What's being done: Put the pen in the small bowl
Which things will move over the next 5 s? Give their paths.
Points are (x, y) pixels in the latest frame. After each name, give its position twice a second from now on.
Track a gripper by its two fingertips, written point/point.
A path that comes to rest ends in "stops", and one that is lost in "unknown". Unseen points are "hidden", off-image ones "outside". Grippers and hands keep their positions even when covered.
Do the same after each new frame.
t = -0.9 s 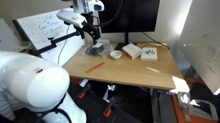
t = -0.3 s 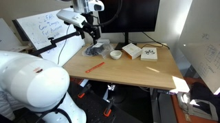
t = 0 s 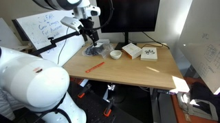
flat orange pen: (95, 68) (95, 68) (95, 68) (95, 67) (94, 66) (98, 61) (102, 55) (110, 51) (118, 49) (122, 49) (122, 51)
gripper: (96, 45)/(87, 41) (97, 53)/(91, 49) (101, 61)/(96, 57) (102, 65)/(99, 62) (103, 62)/(102, 61) (105, 60)/(105, 60) (111, 52)/(111, 52) (120, 45)/(120, 45) (126, 41)/(126, 41) (130, 43)/(130, 43) (131, 43)/(130, 42)

